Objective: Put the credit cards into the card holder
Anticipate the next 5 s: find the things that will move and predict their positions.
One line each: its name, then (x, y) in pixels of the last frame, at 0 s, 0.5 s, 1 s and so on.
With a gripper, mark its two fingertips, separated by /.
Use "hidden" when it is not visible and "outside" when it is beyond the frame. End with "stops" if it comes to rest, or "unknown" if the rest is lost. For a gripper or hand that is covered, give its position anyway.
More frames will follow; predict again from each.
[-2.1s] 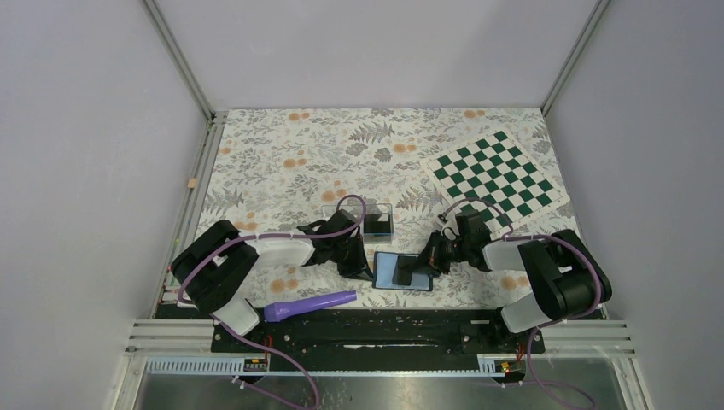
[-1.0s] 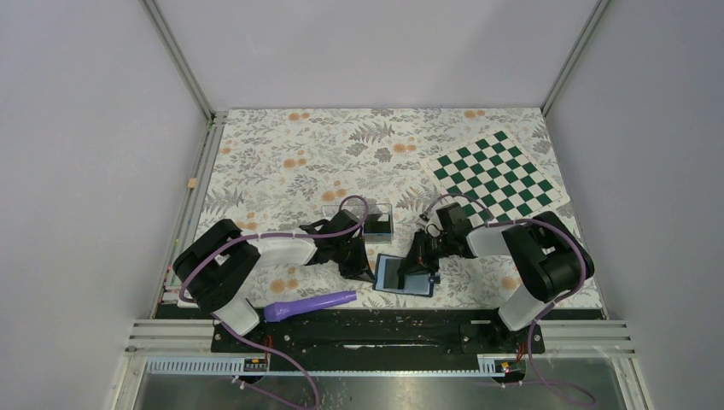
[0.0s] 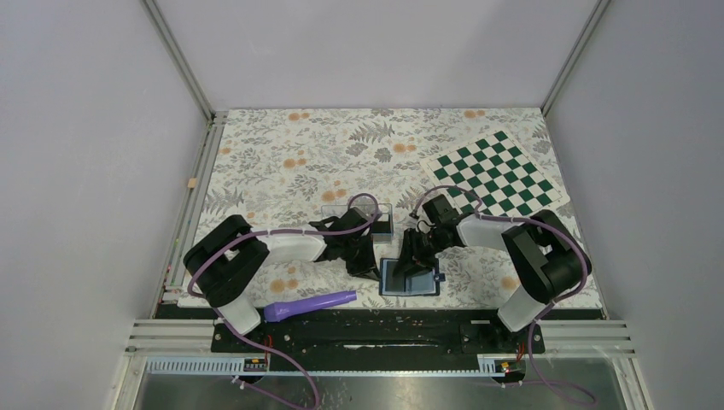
blue card holder: (409, 277) (408, 279) (420, 279) (431, 279) (422, 283) (413, 288) (407, 282) (410, 274) (415, 274) stops
black credit card: (397, 276) (395, 279) (407, 279) (419, 280) (410, 283) (400, 286) (394, 280) (397, 272) (402, 273) stops
robot's left gripper: (380, 278)/(380, 278) (378, 280)/(379, 280) (374, 275)/(388, 272) (384, 275)/(398, 271) (394, 274)/(405, 270) (394, 274)/(401, 272) (389, 276)/(393, 274) (376, 278)/(385, 276) (383, 273)/(391, 271) (391, 271)/(400, 269) (392, 272)/(401, 270)
robot's right gripper: (394, 274)/(401, 277) (387, 274)/(398, 279) (397, 278)/(414, 281) (407, 279)/(426, 280) (411, 285)/(415, 286) (407, 290)/(411, 291) (391, 278)/(399, 281) (396, 272)/(412, 272) (402, 267)/(407, 267) (416, 284)/(416, 284) (416, 284)/(416, 284)

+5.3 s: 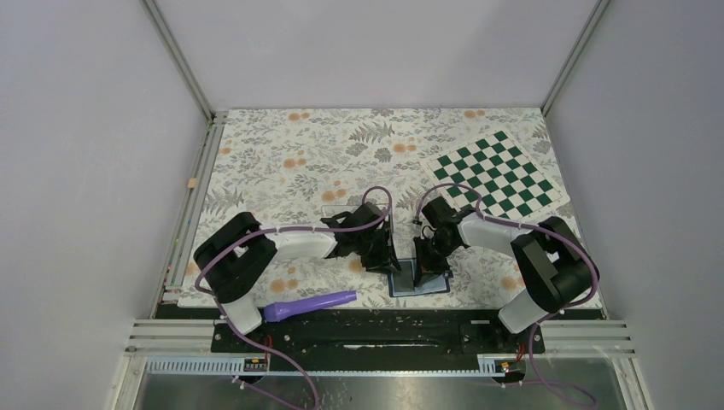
black credit card: (405, 276) (404, 276) (404, 276) (404, 276) (404, 275) (406, 269) (410, 262) (418, 271) stops
robot's left gripper: (392, 272)/(400, 270) (395, 272)/(402, 270) (391, 274)/(398, 273) (395, 273)/(400, 272) (397, 270)/(402, 269) (416, 270)/(420, 269) (416, 270)/(421, 269) (426, 270)/(433, 268) (399, 219)/(409, 216) (356, 221)/(367, 217) (354, 228)/(365, 224)
robot's right gripper: (416, 284)/(416, 284) (415, 284)/(415, 284) (415, 284)/(415, 284) (415, 285)/(415, 285) (416, 285)/(416, 285) (415, 284)/(415, 284) (420, 273)/(420, 273) (436, 260)/(436, 260) (417, 235)/(425, 237) (397, 217)/(404, 219) (389, 215)/(390, 215)

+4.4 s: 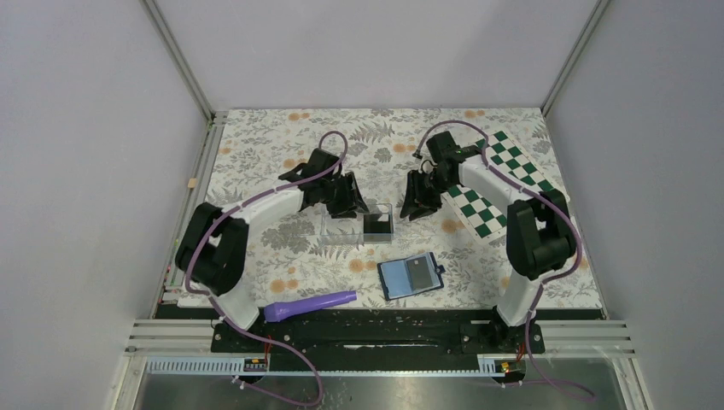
black credit card: (378, 224) (378, 224) (380, 224) (381, 224) (381, 224) (381, 223) (381, 223) (380, 224) (379, 224) (379, 214) (379, 195)
robot's left gripper: (357, 215)/(368, 211) (354, 228)/(365, 225) (358, 224)/(369, 220) (361, 223)/(371, 219) (371, 223)/(380, 219) (366, 224)/(376, 221) (366, 231)/(375, 228) (370, 231)/(375, 229) (382, 229)/(385, 227) (380, 230)/(381, 230) (376, 206)/(376, 206)
robot's right gripper: (401, 217)/(408, 218) (391, 219)/(394, 219) (388, 220)/(388, 220) (388, 230)/(388, 230) (388, 231)/(388, 231) (385, 235)/(385, 235) (384, 236)/(384, 236) (386, 237)/(386, 237) (387, 238)/(387, 238) (387, 239)/(387, 239) (378, 208)/(398, 208)

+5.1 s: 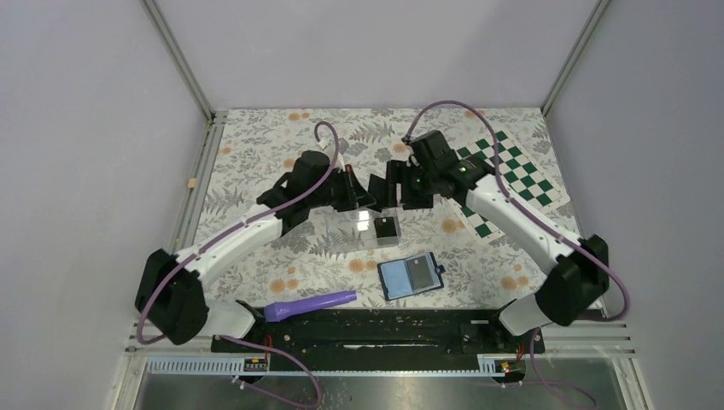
black credit card: (379, 191) (365, 216) (371, 232) (370, 231) (396, 248) (421, 270) stops
robot's left gripper: (374, 200)/(374, 200) (362, 230)/(362, 230) (369, 241)/(369, 241) (367, 242)/(370, 239) (359, 269)/(368, 262) (380, 278)/(389, 275) (380, 284)/(383, 283) stops
robot's right gripper: (381, 206)/(403, 206) (391, 230)/(402, 237) (378, 228)/(379, 234) (371, 236)/(371, 236) (403, 252)/(403, 252) (422, 277)/(422, 277) (419, 273)/(419, 273) stops

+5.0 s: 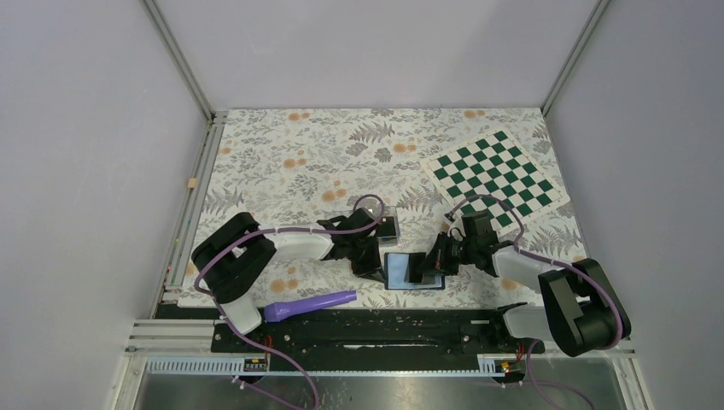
black credit card: (425, 271) (425, 271) (426, 271) (429, 272) (431, 272) (432, 272) (433, 273) (434, 277) (434, 279) (432, 283) (428, 284)
robot's right gripper: (417, 270)/(417, 270) (417, 274)/(417, 274) (415, 275)/(415, 275) (417, 274)/(422, 277) (416, 276)/(423, 278) (420, 277)/(421, 277) (420, 280)/(420, 280) (421, 281)/(421, 281) (425, 284)/(425, 284) (421, 287)/(421, 287) (416, 287)/(416, 287)

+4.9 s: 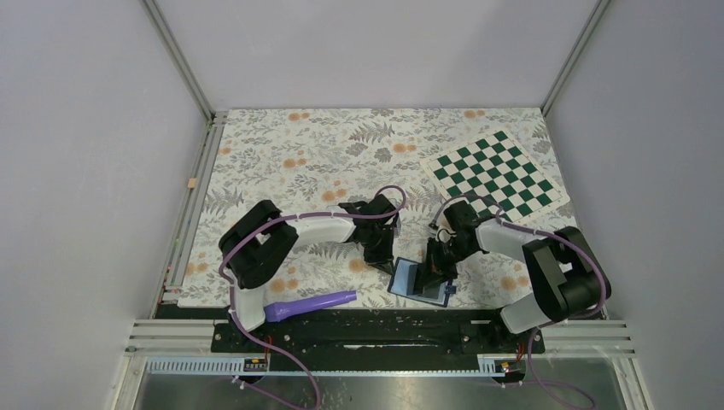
blue card holder: (420, 282) (412, 280) (408, 281) (414, 280) (421, 278) (434, 277) (438, 278) (435, 280) (431, 282) stops
black credit card: (430, 284) (422, 282) (419, 282) (424, 281) (431, 278) (444, 277) (449, 277) (445, 279) (441, 281) stops
black credit card: (422, 279) (414, 277) (407, 278) (406, 279) (410, 277) (423, 278) (426, 280) (421, 281) (415, 283) stops
robot's left gripper: (392, 272)/(393, 272) (384, 272)/(384, 272) (378, 276)/(378, 276) (380, 276)/(380, 276) (384, 273)/(385, 272) (384, 272)/(385, 272) (388, 268)/(388, 268) (394, 275)/(395, 275) (399, 279)/(400, 279) (395, 269)/(401, 268) (400, 274)/(410, 273)
robot's right gripper: (418, 287)/(418, 287) (410, 284)/(410, 284) (403, 286)/(403, 286) (399, 286)/(405, 288) (393, 278)/(417, 284) (403, 281)/(430, 283) (416, 276)/(445, 273) (417, 278)/(441, 276) (416, 282)/(424, 282) (415, 275)/(424, 275) (428, 286)/(428, 286)

